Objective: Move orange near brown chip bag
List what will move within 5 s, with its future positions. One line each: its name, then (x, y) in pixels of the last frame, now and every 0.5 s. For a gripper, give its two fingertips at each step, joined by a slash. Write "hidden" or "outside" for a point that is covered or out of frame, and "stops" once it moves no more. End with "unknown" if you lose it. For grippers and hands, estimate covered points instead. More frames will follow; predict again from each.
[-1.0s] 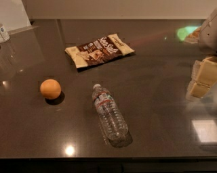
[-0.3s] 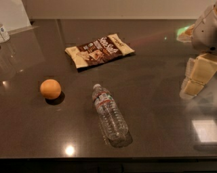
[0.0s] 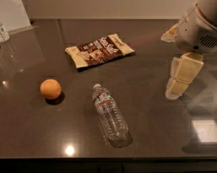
orange: (51, 89) (51, 89) (51, 89) (51, 89) (51, 89) (51, 89) (51, 89) (51, 89) (51, 89) (55, 85) (67, 74)
robot gripper: (171, 97)/(163, 39) (139, 101)/(132, 42) (108, 104)/(103, 46) (84, 105)/(81, 51) (69, 109)/(68, 57) (59, 112)/(60, 63) (54, 111)/(55, 64) (50, 110)/(52, 65) (47, 109)/(50, 68) (53, 96)/(55, 78) (65, 84)/(67, 67)

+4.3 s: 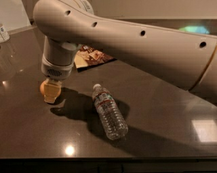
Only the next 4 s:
orange: (51, 89) (63, 78) (75, 67) (89, 58) (107, 56) (113, 58) (115, 59) (114, 60) (114, 62)
robot gripper: (49, 101)/(51, 81) (61, 88)/(63, 70) (73, 76)/(75, 60) (87, 66)/(89, 52) (106, 63)/(106, 50) (112, 65)/(112, 52) (114, 65)/(114, 53) (111, 69)/(112, 52) (107, 77)/(110, 46)

